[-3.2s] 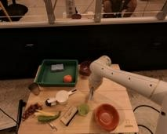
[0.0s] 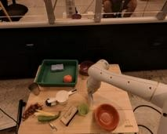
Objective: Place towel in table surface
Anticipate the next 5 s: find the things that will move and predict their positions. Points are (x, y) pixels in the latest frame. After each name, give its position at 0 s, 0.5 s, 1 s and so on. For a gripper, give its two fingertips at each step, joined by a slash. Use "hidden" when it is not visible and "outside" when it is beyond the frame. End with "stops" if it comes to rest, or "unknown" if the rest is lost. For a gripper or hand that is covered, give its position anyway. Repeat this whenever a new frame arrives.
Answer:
robot's right gripper: (91, 94)/(89, 94) (92, 94)/(90, 94) (95, 95)/(88, 94) (100, 95)/(84, 93) (100, 96)/(83, 94) stops

